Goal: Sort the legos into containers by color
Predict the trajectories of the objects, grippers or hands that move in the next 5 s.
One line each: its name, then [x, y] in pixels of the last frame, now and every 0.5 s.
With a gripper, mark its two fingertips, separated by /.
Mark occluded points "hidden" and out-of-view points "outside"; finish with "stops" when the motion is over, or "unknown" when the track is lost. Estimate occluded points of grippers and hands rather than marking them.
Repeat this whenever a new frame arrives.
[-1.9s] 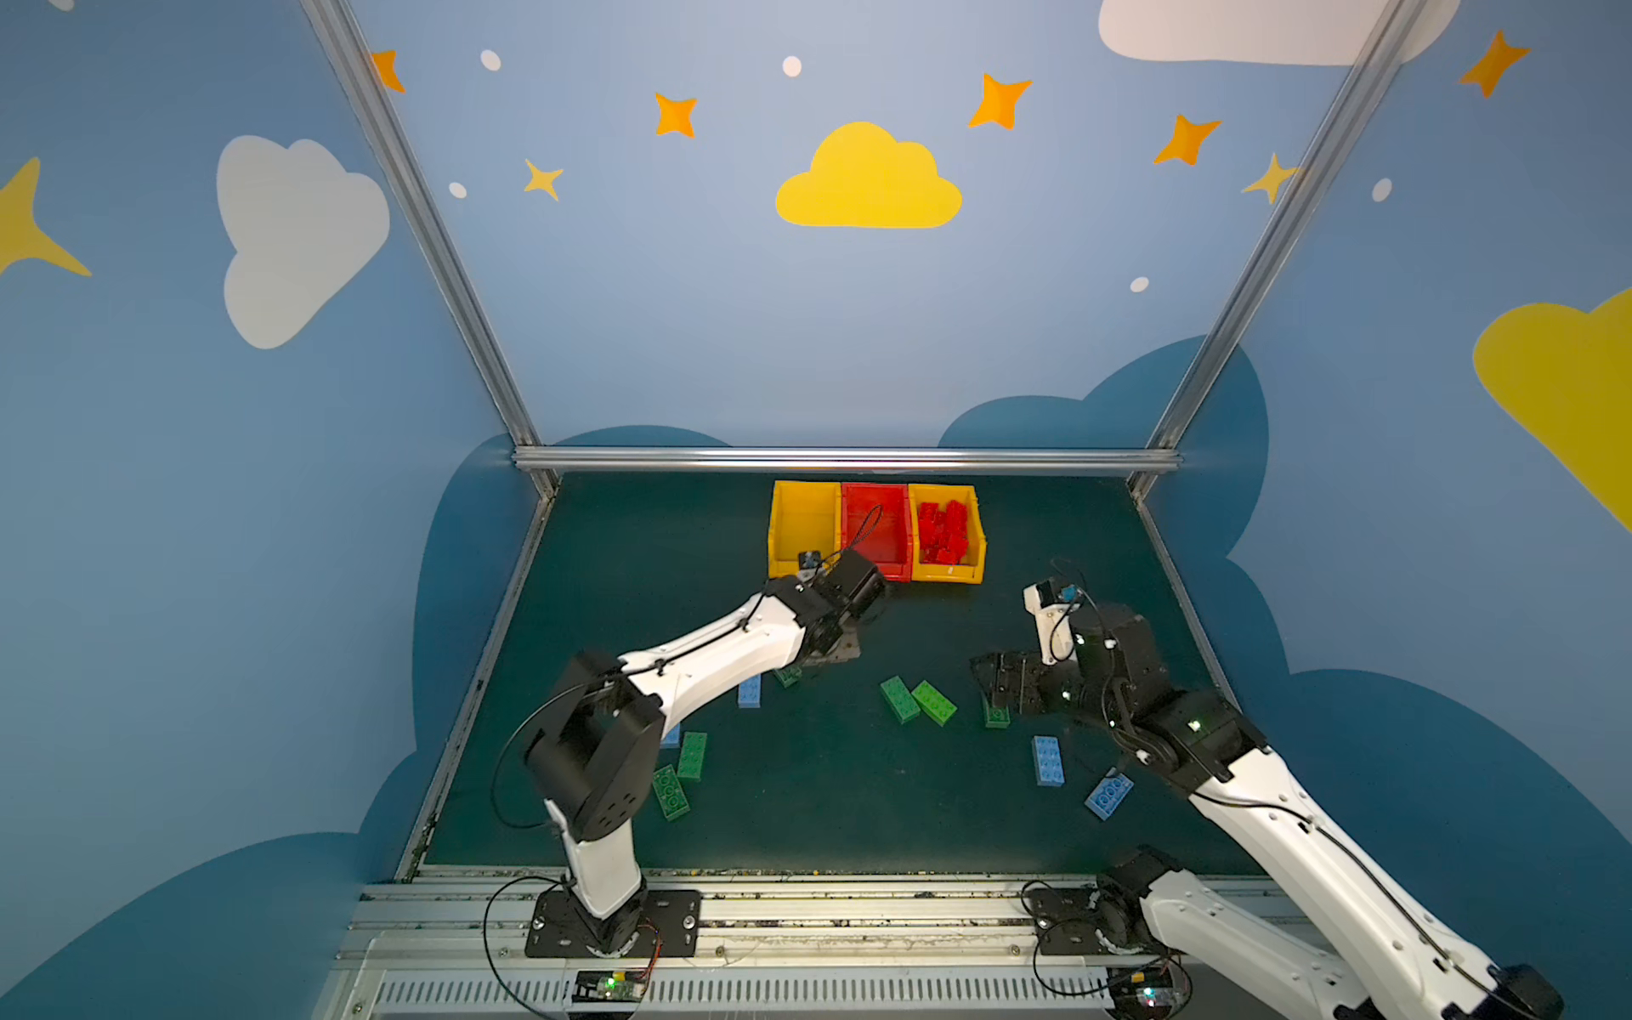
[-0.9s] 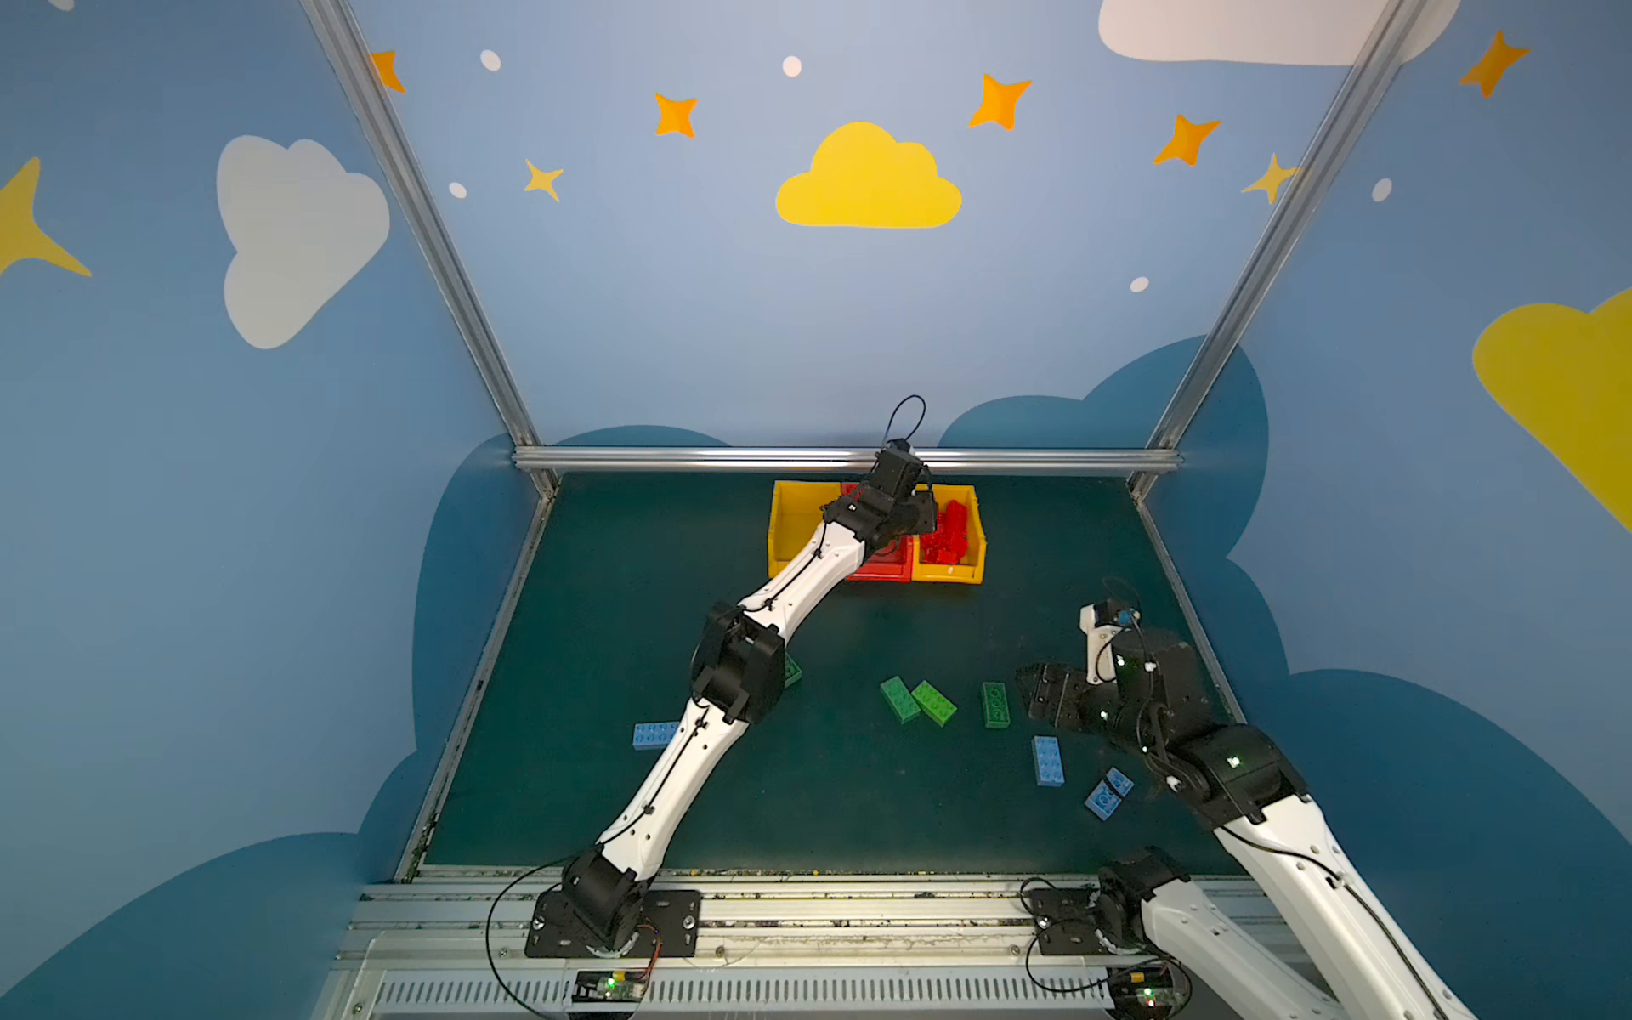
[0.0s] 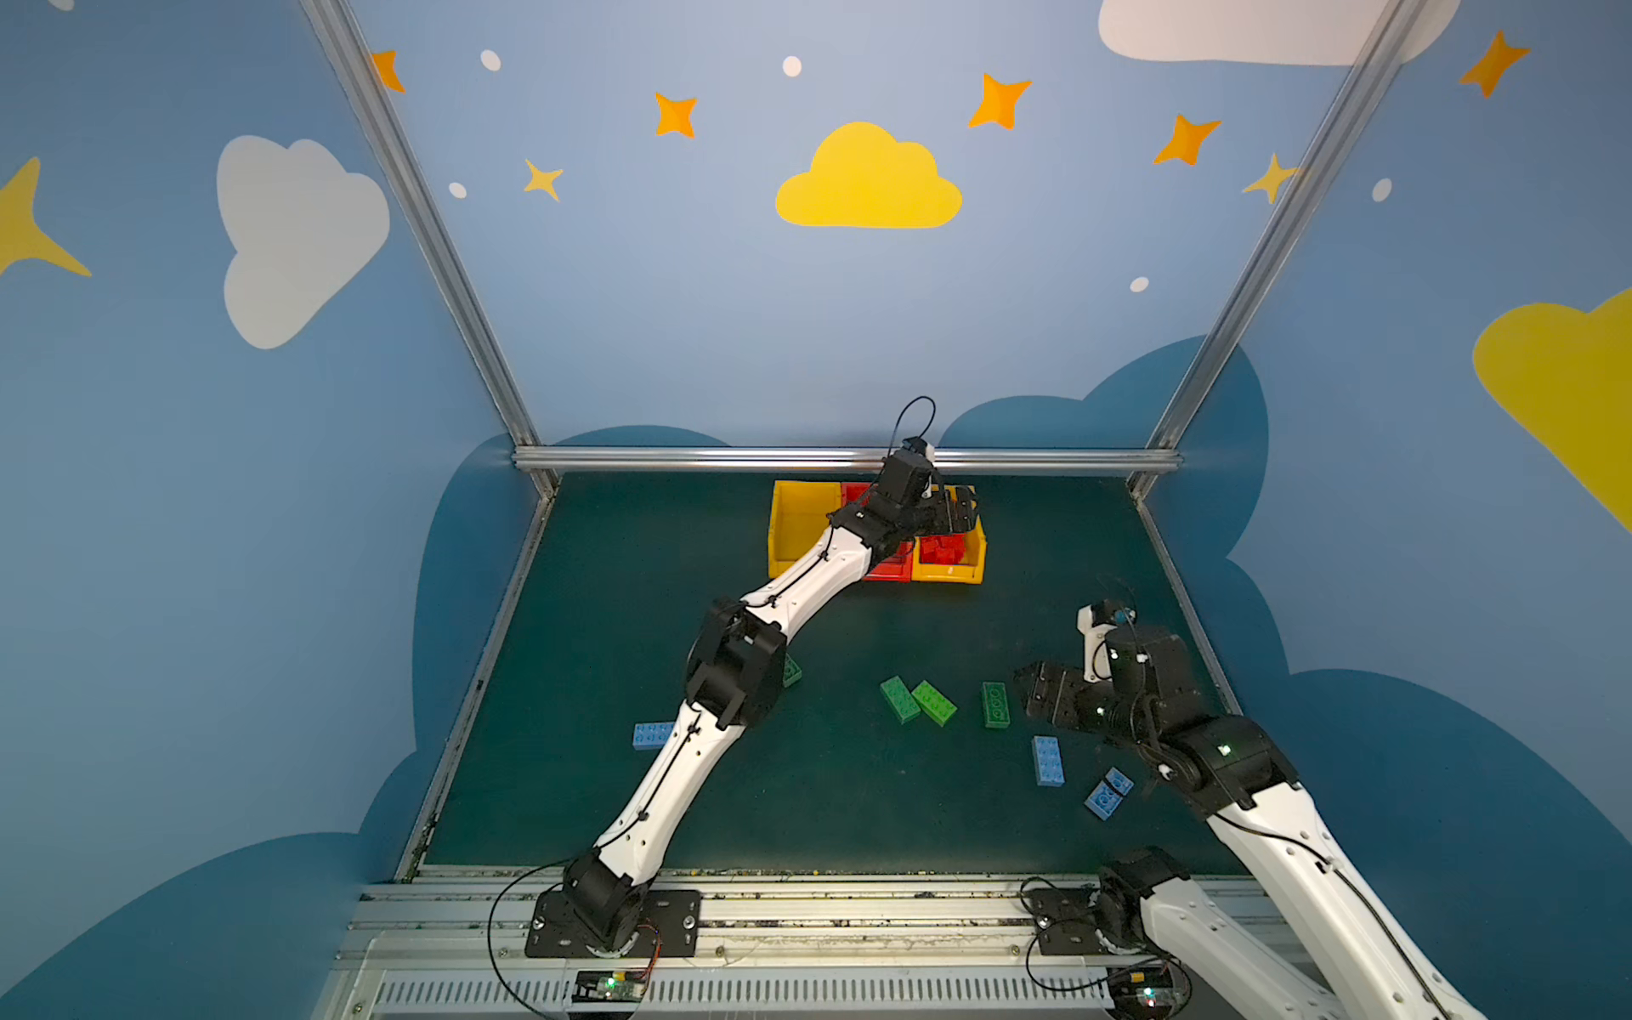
green lego brick: [995, 704] [995, 704] [995, 704] [988, 698] [929, 600] [870, 528] stops
left gripper: [936, 530]/[974, 528] [821, 666]/[853, 660] [743, 736]/[774, 721] [740, 743]/[770, 729] [752, 719]/[784, 706] [760, 701]/[793, 688] [752, 719]/[783, 709] [734, 760]/[765, 747] [747, 758]/[778, 749] [755, 753]/[785, 745] [759, 746]/[790, 738]
right gripper: [1015, 673]/[1025, 714] [989, 677]/[995, 712] [984, 684]/[1004, 707] [974, 684]/[999, 698] [918, 596]/[940, 606] [859, 518]/[882, 525] [880, 518]/[893, 543] [893, 666]/[913, 691] [913, 691]/[937, 709] stops

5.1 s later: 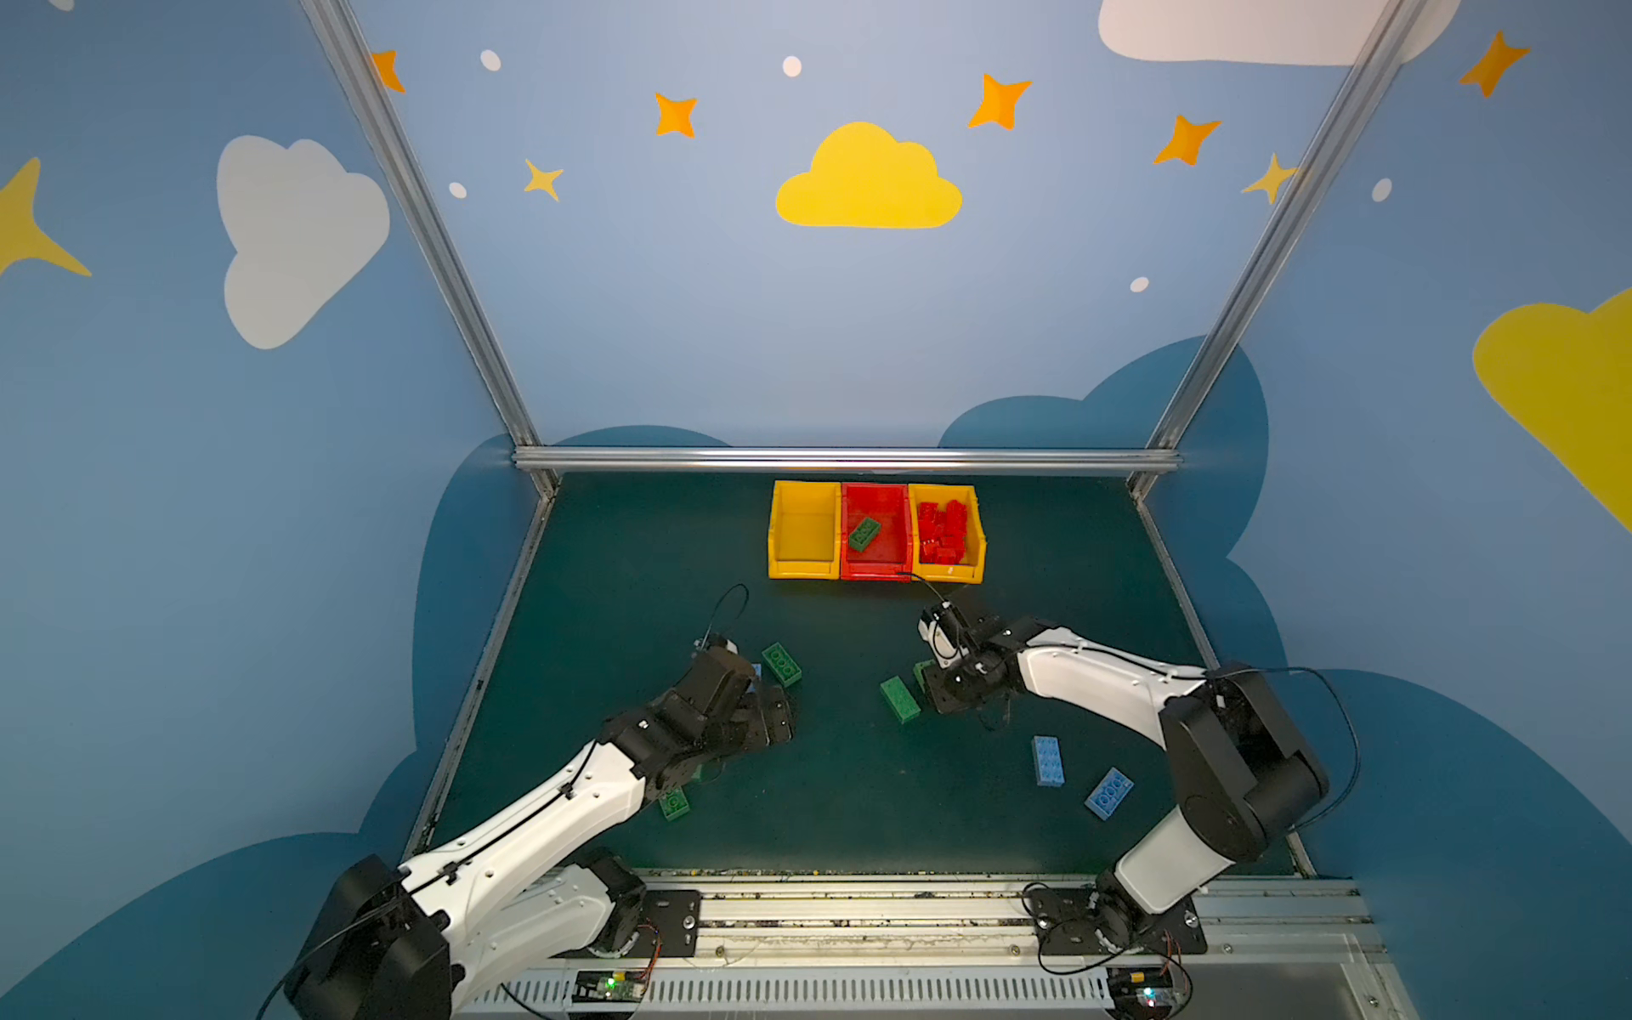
light green lego brick: [928, 681] [897, 586] [891, 546] [890, 538] [890, 538] [890, 538] [890, 538] [890, 538] [890, 538] [890, 538] hidden
left gripper: [760, 745]/[791, 737] [752, 729]/[783, 720] [735, 719]/[766, 707] [730, 719]/[760, 706] [746, 721]/[776, 706] [748, 735]/[779, 722] [745, 743]/[776, 731] [739, 741]/[770, 728] [737, 738]/[768, 725] [737, 735]/[768, 722] [736, 724]/[767, 711]
right gripper: [921, 691]/[943, 704] [888, 592]/[908, 605] [866, 534]/[887, 551] [901, 545]/[917, 573] [898, 655]/[915, 685] [883, 693]/[901, 723] [879, 691]/[899, 720] [872, 673]/[896, 696] [871, 677]/[898, 693] [874, 695]/[902, 704] [866, 624]/[889, 635]

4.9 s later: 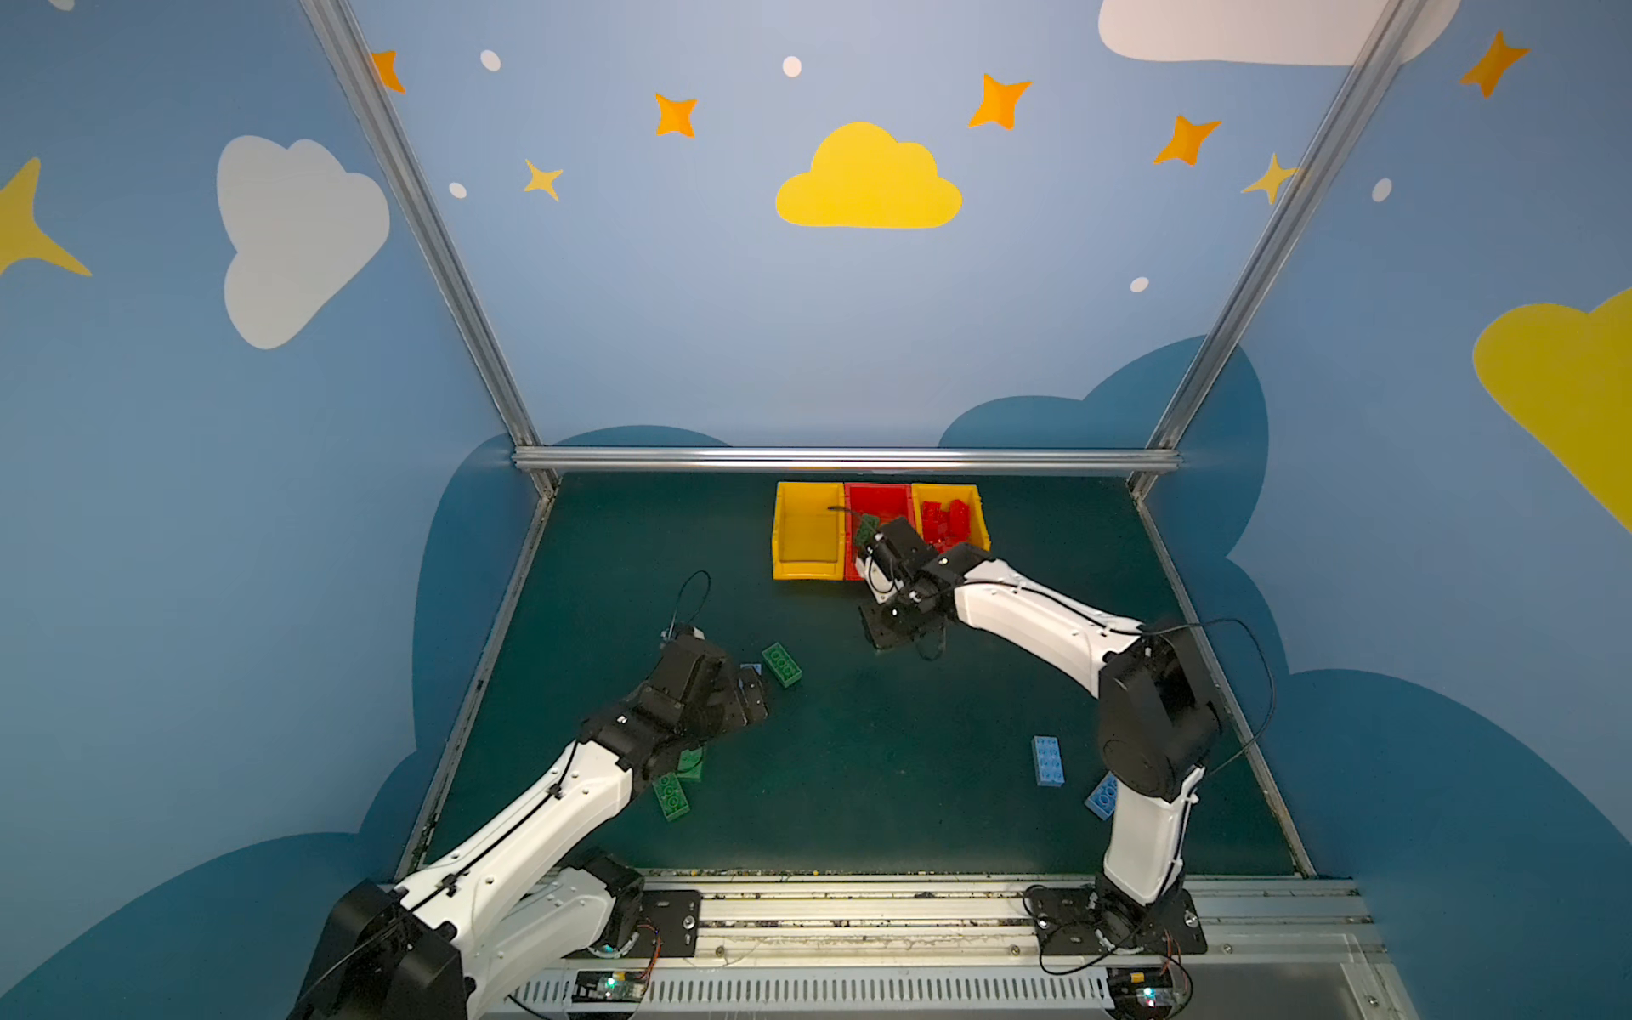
green lego brick: [783, 666] [783, 666] [783, 666] [783, 666] [783, 666] [783, 666] hidden hidden [877, 530] stops
left gripper: [737, 727]/[768, 714] [731, 708]/[762, 695] [724, 705]/[755, 692] [708, 746]/[737, 728] [701, 773]/[729, 752] [699, 775]/[727, 755] [699, 775]/[727, 755] [716, 744]/[744, 725] [749, 696]/[779, 678] [757, 688]/[787, 671] [737, 726]/[768, 710]
right gripper: [867, 635]/[890, 645] [863, 557]/[886, 569] [869, 522]/[888, 543] [830, 566]/[851, 594] [782, 641]/[805, 669] [768, 656]/[796, 676] [777, 662]/[800, 676] [814, 619]/[837, 632] [863, 537]/[883, 552] [862, 519]/[883, 540] [871, 547]/[892, 575]

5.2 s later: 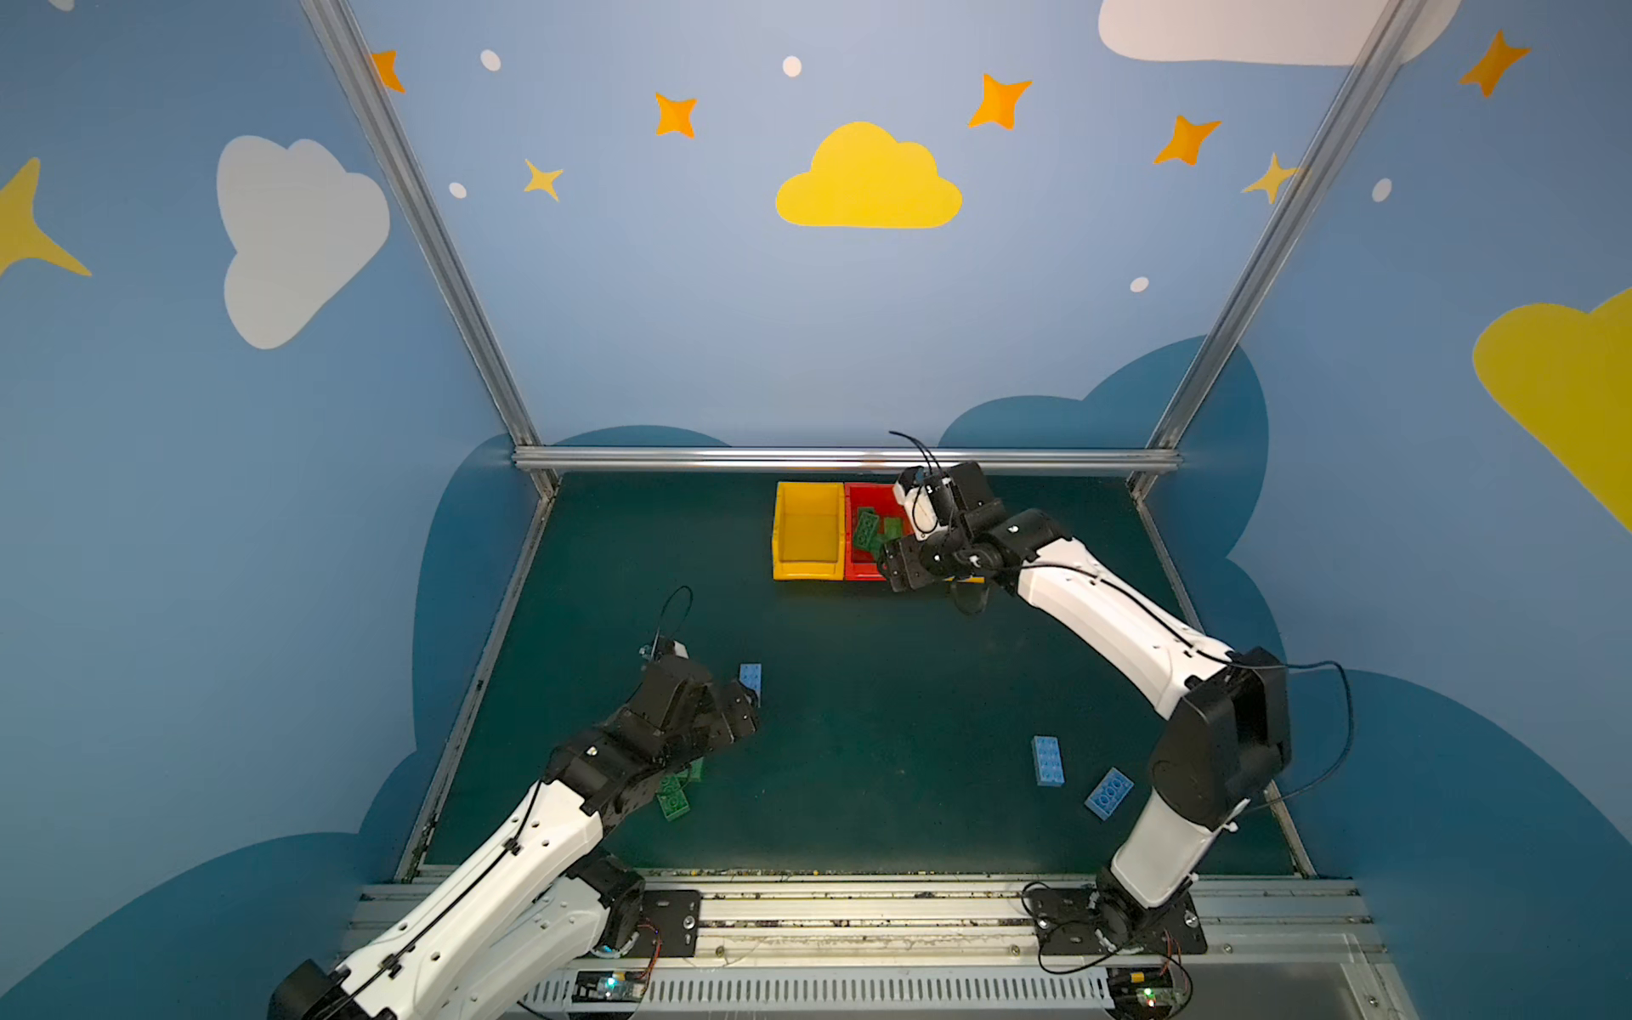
green lego brick: [691, 755] hidden hidden hidden hidden hidden hidden [880, 541] [857, 535] hidden [857, 535]
left gripper: [727, 745]/[757, 729] [703, 780]/[737, 761] [705, 785]/[740, 766] [721, 772]/[753, 757] [730, 767]/[758, 756] [737, 760]/[762, 750] [820, 628]/[846, 623] [872, 541]/[898, 538] [863, 537]/[899, 532] [833, 595]/[868, 592] [719, 742]/[753, 733]
right gripper: [877, 561]/[898, 592] [881, 655]/[903, 688] [886, 664]/[907, 697] [893, 668]/[913, 701] [897, 668]/[918, 702] [910, 671]/[933, 706] [949, 669]/[969, 711] [974, 660]/[989, 704] [975, 660]/[991, 703] [971, 673]/[989, 713] [936, 692]/[956, 730]

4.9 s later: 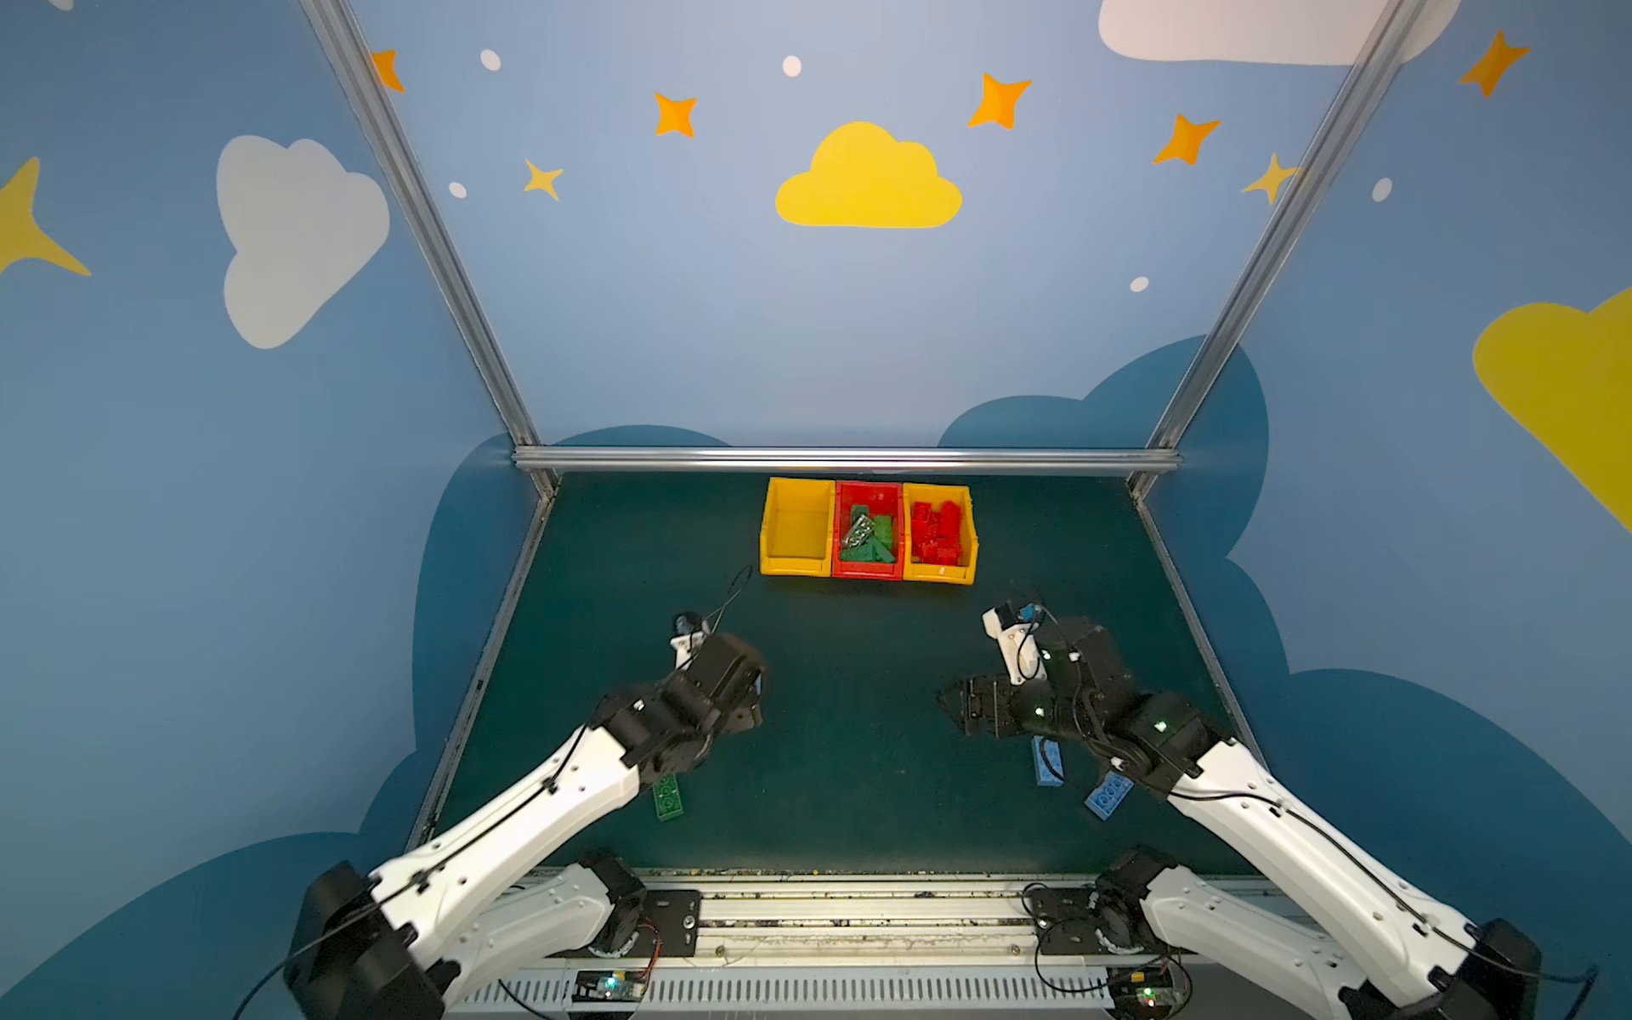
green lego brick: [666, 793] hidden hidden hidden hidden hidden hidden hidden hidden [864, 530] hidden
left gripper: [727, 732]/[760, 724] [690, 784]/[725, 766] [673, 811]/[711, 789] [679, 811]/[713, 792] [694, 803]/[719, 790] [778, 759]/[804, 752] [849, 641]/[875, 639] [869, 550]/[895, 547] [866, 532]/[897, 528] [866, 521]/[899, 516] [843, 576]/[879, 571]
right gripper: [938, 691]/[959, 729] [925, 697]/[945, 733] [921, 699]/[941, 734] [923, 697]/[942, 733] [926, 694]/[943, 732] [951, 691]/[969, 732] [980, 687]/[997, 730] stops

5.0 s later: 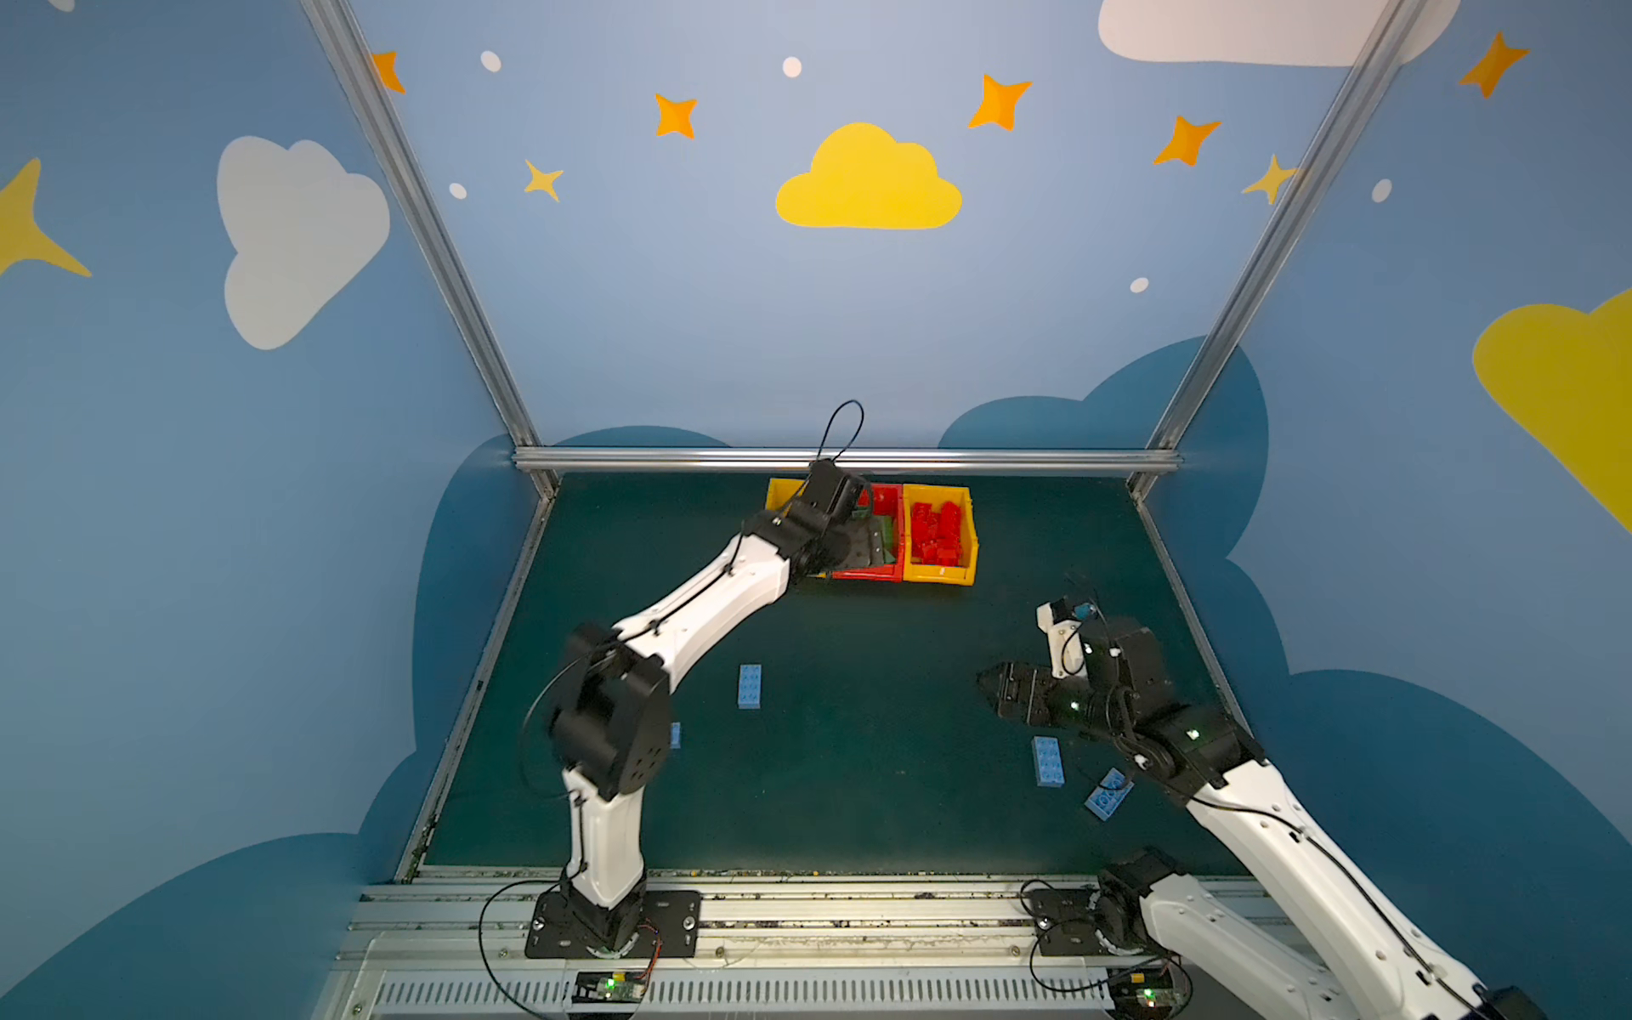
blue lego brick: [750, 686] hidden hidden hidden hidden hidden hidden [793, 541] hidden [793, 541] [793, 541]
left gripper: [849, 566]/[885, 561] [765, 717]/[798, 711] [754, 720]/[788, 711] [751, 707]/[781, 701] [759, 683]/[785, 678] [793, 593]/[819, 590] [808, 530]/[834, 528] [804, 523]/[836, 521] [794, 554]/[829, 553] [776, 698]/[810, 696] [755, 721]/[787, 714]
right gripper: [977, 676]/[995, 717] [977, 694]/[995, 734] [958, 701]/[976, 740] [948, 694]/[966, 733] [940, 691]/[957, 729] [946, 689]/[963, 727] [961, 691]/[977, 729] [957, 684]/[972, 722] [968, 688]/[983, 726] [1000, 712]/[999, 748] [1014, 720]/[1008, 756]

